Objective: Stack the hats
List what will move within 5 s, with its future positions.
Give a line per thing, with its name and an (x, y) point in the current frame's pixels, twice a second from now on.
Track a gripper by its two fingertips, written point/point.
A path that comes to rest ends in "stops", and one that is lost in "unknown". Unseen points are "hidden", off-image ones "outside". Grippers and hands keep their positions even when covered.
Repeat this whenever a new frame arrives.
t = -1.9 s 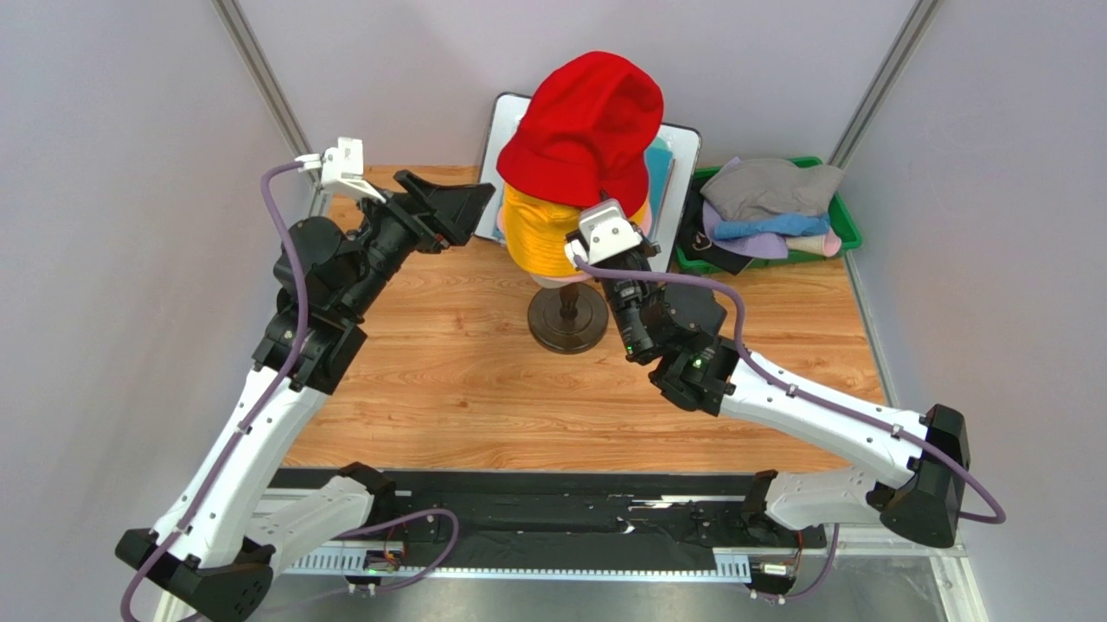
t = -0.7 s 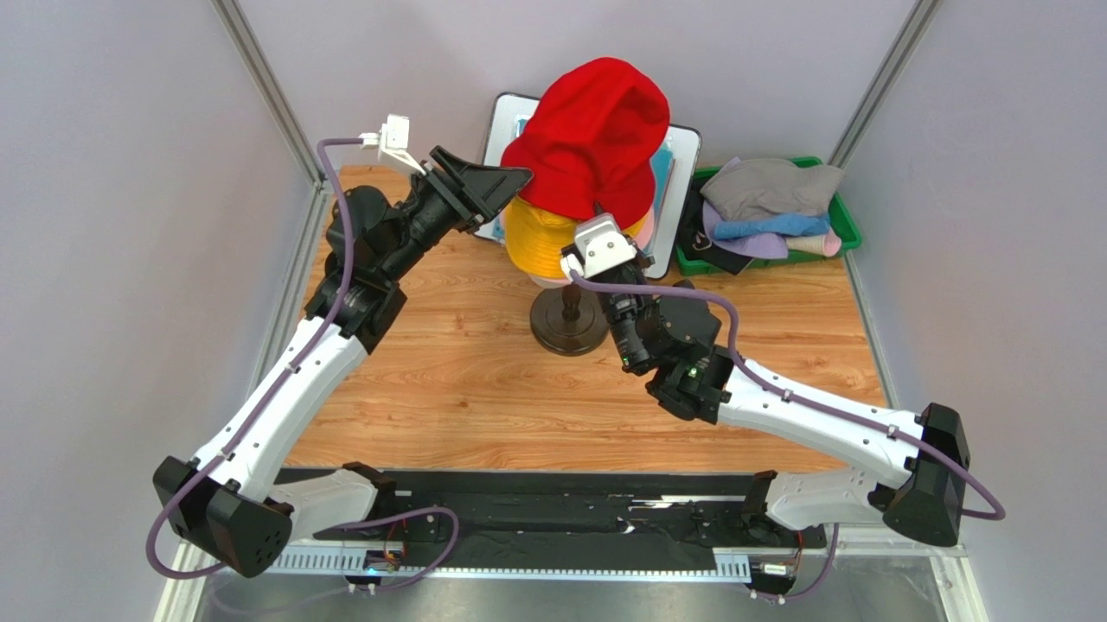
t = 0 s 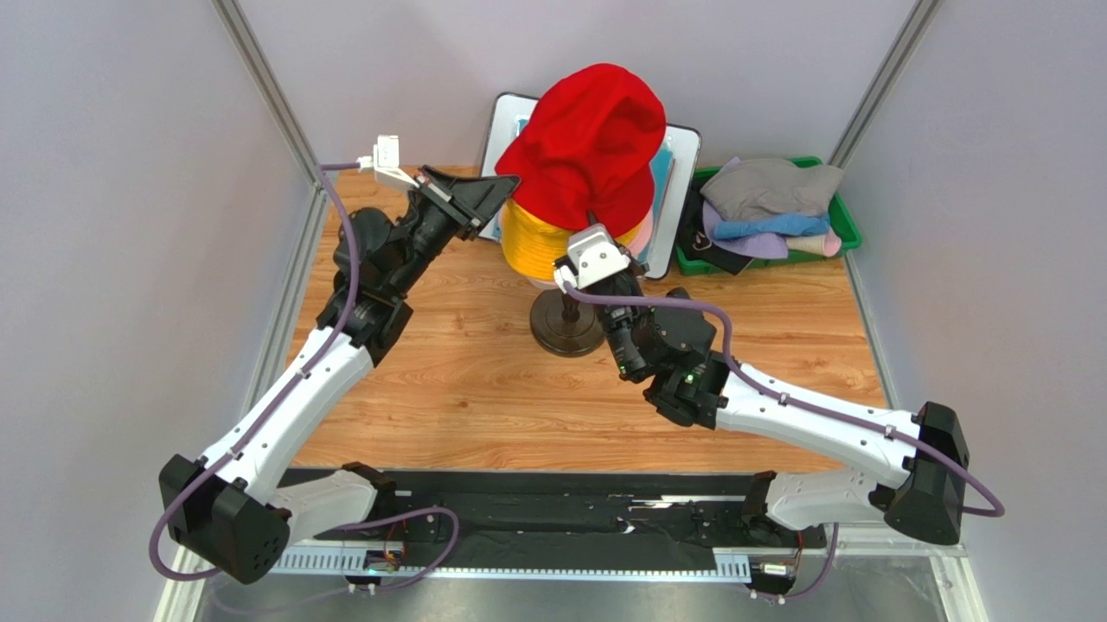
red bucket hat: (583, 149) (570, 157) (562, 162) (557, 155) (553, 152) (561, 173) stops
yellow bucket hat: (573, 199) (566, 199) (562, 197) (558, 187) (553, 181) (555, 194) stops
pink bucket hat: (576, 207) (570, 206) (566, 205) (562, 197) (557, 192) (559, 205) stops
robot's left gripper: (515, 176)/(515, 176) (501, 189)/(501, 189) (495, 194)/(495, 194) (482, 174)/(482, 174) (483, 171)/(483, 171) (491, 183)/(491, 183) (493, 184)/(493, 184) (493, 184)/(493, 184) (494, 181)/(494, 181) (485, 177)/(485, 177) (484, 176)/(484, 176)
robot's right gripper: (583, 217)/(583, 217) (578, 224)/(578, 224) (576, 235)/(576, 235) (589, 255)/(631, 231) (653, 190)/(689, 177) (654, 194)/(668, 191) (643, 181)/(649, 180) (642, 178)/(642, 175) (642, 167)/(642, 167) (652, 156)/(652, 154) (644, 148)/(642, 148)

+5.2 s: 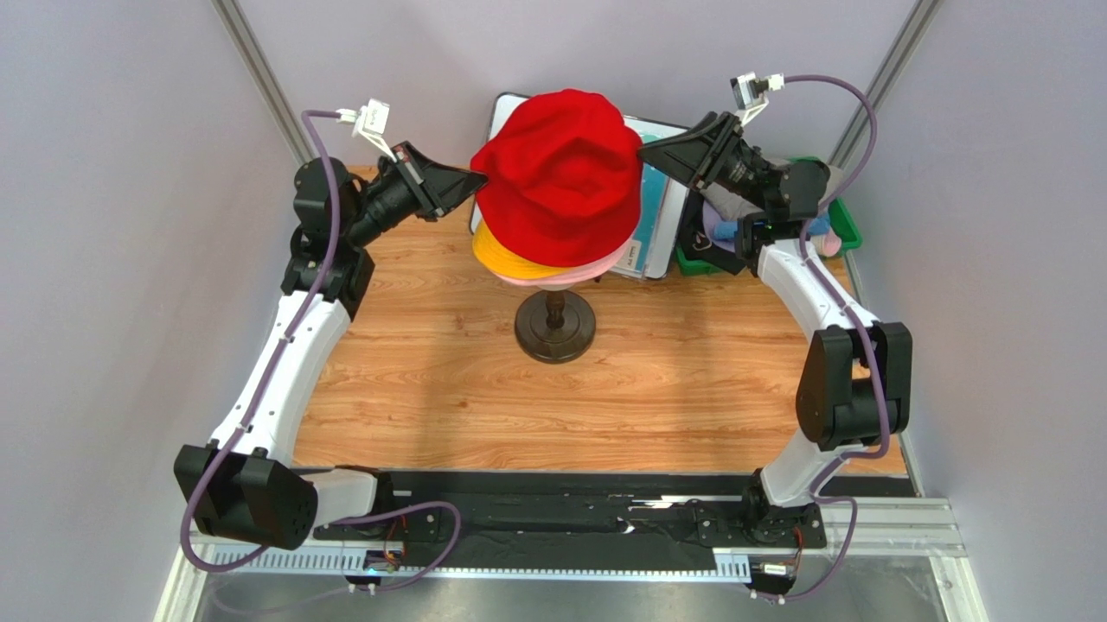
red bucket hat: (559, 178) (557, 180) (555, 183) (553, 183) (554, 187) (556, 190) (570, 194) (573, 195) (657, 175) (730, 114) (760, 110)
robot's left gripper: (484, 176)/(484, 176) (477, 175)/(485, 173) (475, 169)/(482, 167) (474, 166)/(474, 166) (475, 166)/(475, 166) (475, 159)/(475, 159) (490, 160)/(490, 160) (494, 162)/(494, 162) (487, 160)/(504, 163) (468, 170)/(500, 173) (453, 174)/(490, 186)
robot's right gripper: (638, 148)/(634, 147) (635, 151)/(635, 151) (634, 150)/(634, 150) (632, 153)/(632, 153) (628, 157)/(632, 154) (640, 156)/(663, 148) (704, 198)/(746, 177) (621, 222)/(651, 199) (715, 183)/(715, 183) (827, 88)/(827, 88) (793, 92)/(793, 92)

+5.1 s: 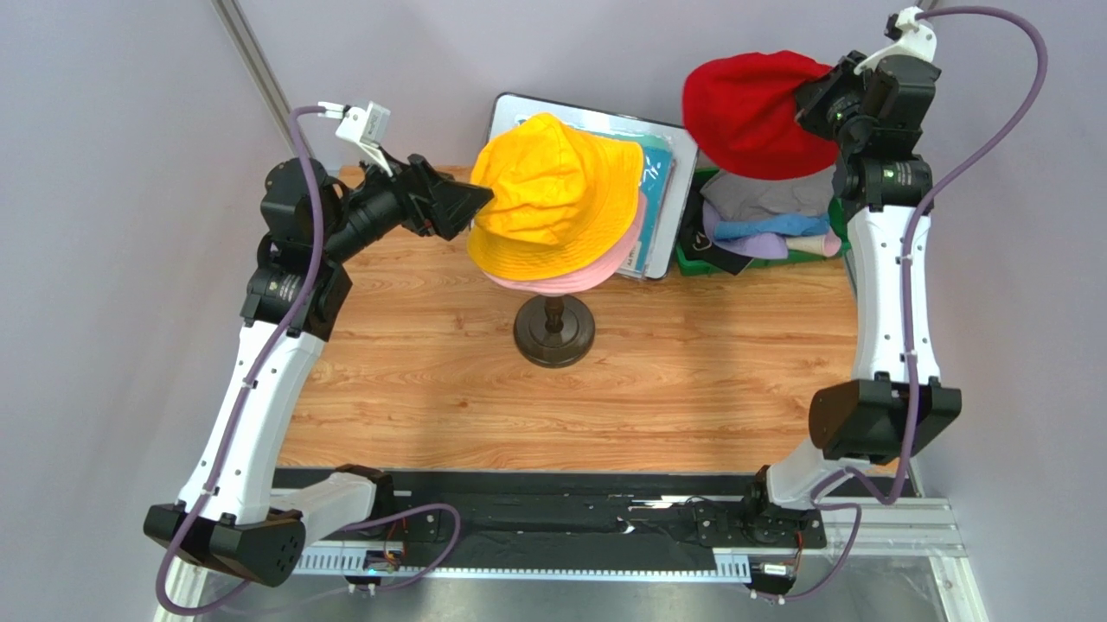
red bucket hat: (764, 114) (753, 188) stops
robot's left gripper: (454, 177)/(491, 190) (458, 181)/(494, 195) (469, 180)/(500, 196) (472, 181)/(502, 196) (475, 181)/(504, 196) (477, 181)/(506, 196) (469, 193)/(500, 208) (473, 196)/(503, 209) (488, 211)/(518, 222) (485, 224)/(517, 233) (478, 227)/(512, 233)
robot's right gripper: (802, 91)/(802, 91) (783, 118)/(819, 147) (688, 96)/(707, 107) (621, 143)/(628, 152) (628, 160)/(633, 165) (617, 168)/(617, 168) (626, 176)/(626, 176) (631, 188)/(631, 188) (639, 199)/(639, 199) (641, 205)/(641, 205) (640, 218)/(640, 218)

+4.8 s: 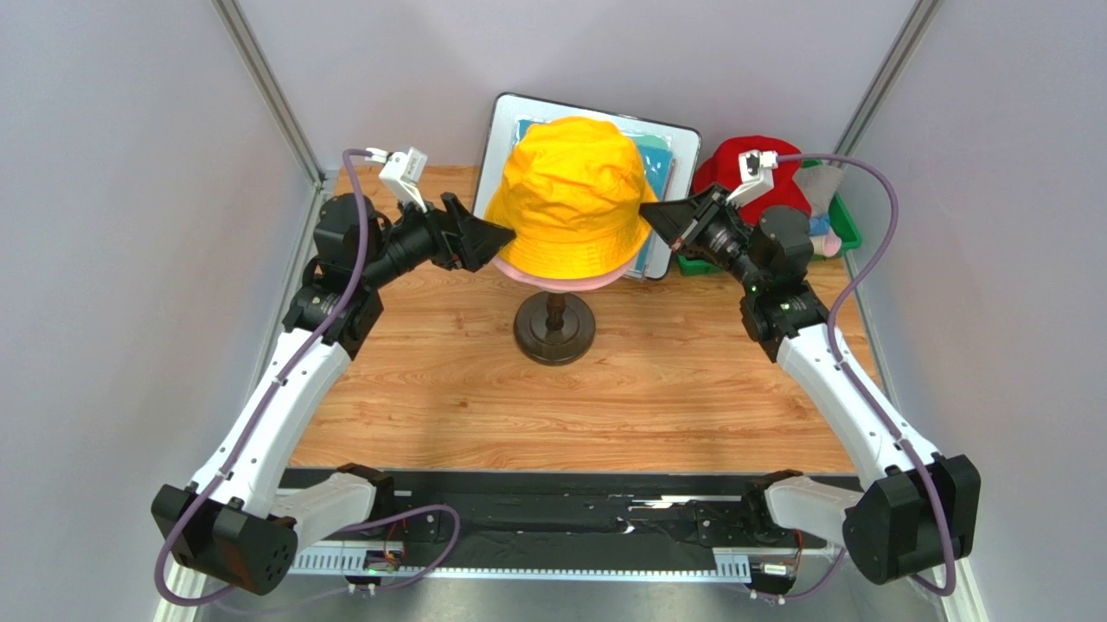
red bucket hat: (752, 188) (752, 188) (752, 188) (752, 188) (752, 188) (752, 188) (751, 183) (777, 164) (838, 141) (803, 113) (692, 64)
robot's left gripper: (481, 225)/(514, 232) (476, 232)/(511, 238) (437, 222)/(481, 228) (410, 225)/(460, 232) (412, 227)/(462, 234) (415, 227)/(464, 234) (412, 229)/(461, 234) stops
robot's right gripper: (638, 212)/(638, 212) (640, 223)/(643, 224) (718, 216)/(751, 232) (756, 207)/(785, 232) (778, 216)/(797, 238) (774, 226)/(789, 244) (785, 220)/(785, 220) (806, 177)/(806, 177) (862, 124)/(862, 124) (846, 58)/(846, 58) (719, 4)/(719, 4)

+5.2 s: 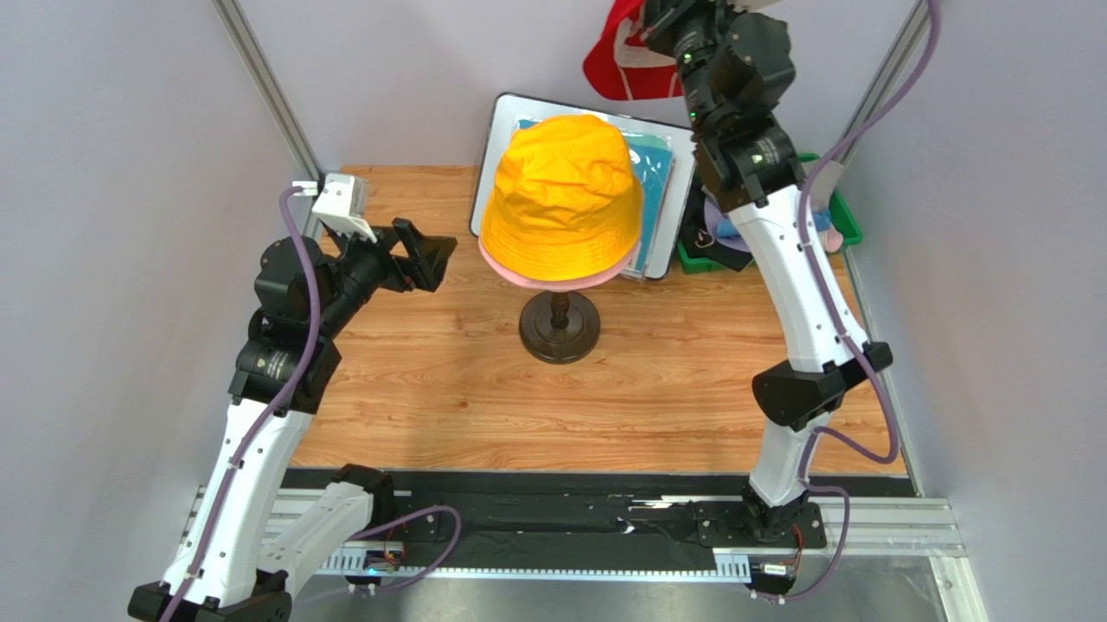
red bucket hat: (643, 43) (565, 101) (574, 110) (570, 134) (574, 140) (583, 147) (583, 147) (580, 142) (576, 136) (576, 138) (579, 147)
robot's left gripper: (404, 230)/(453, 238) (403, 230)/(451, 239) (434, 224)/(473, 235) (450, 212)/(473, 217) (488, 197)/(503, 193) (514, 180)/(523, 177) (514, 181)/(525, 177) (519, 186)/(529, 180) (525, 197)/(535, 190) (532, 196)/(541, 188) (538, 185)/(543, 177)
robot's right gripper: outside (579, 94)/(579, 94) (589, 138)/(589, 138) (575, 197)/(575, 197) (562, 198)/(562, 198) (554, 201)/(554, 201) (555, 202)/(555, 202) (560, 188)/(560, 188) (551, 176)/(551, 176) (550, 178)/(550, 178) (559, 210)/(559, 210)

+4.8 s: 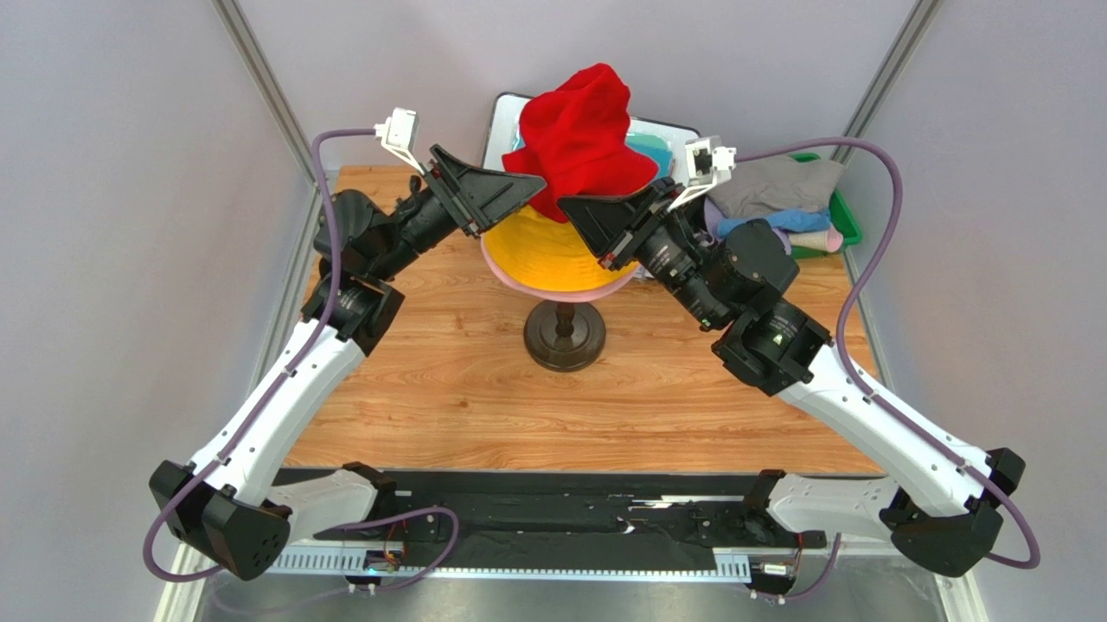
red bucket hat: (579, 145) (578, 151) (570, 159) (567, 166) (567, 169) (567, 169) (573, 181) (572, 192) (563, 194) (559, 183) (560, 178)
yellow bucket hat: (566, 213) (567, 213) (567, 213) (569, 213) (569, 213) (569, 213) (571, 213) (569, 208) (565, 201) (563, 190) (566, 185)
pink bucket hat: (566, 223) (566, 223) (566, 223) (566, 223) (566, 223) (566, 223) (567, 223) (568, 218) (562, 210) (558, 200) (560, 195)
hat stand with dark round base: (564, 268) (564, 268) (564, 268) (564, 268) (564, 268) (564, 268) (564, 268) (563, 266) (561, 258) (557, 249) (559, 244)
robot's left gripper: (537, 186)/(544, 178) (538, 185)/(540, 182) (520, 192)/(520, 192) (518, 208)/(518, 208) (518, 210)/(518, 210) (518, 212)/(518, 212) (519, 218)/(519, 218) (505, 234)/(505, 234) (495, 236)/(495, 236) (487, 197)/(487, 197) (487, 193)/(487, 193)
robot's right gripper: (560, 202)/(560, 202) (563, 220)/(563, 220) (573, 227)/(580, 225) (651, 168)/(680, 170) (619, 188)/(637, 194) (625, 176)/(626, 177) (638, 202)/(638, 202) (633, 224)/(633, 224) (628, 232)/(628, 232) (661, 195)/(678, 200) (641, 171)/(648, 175)

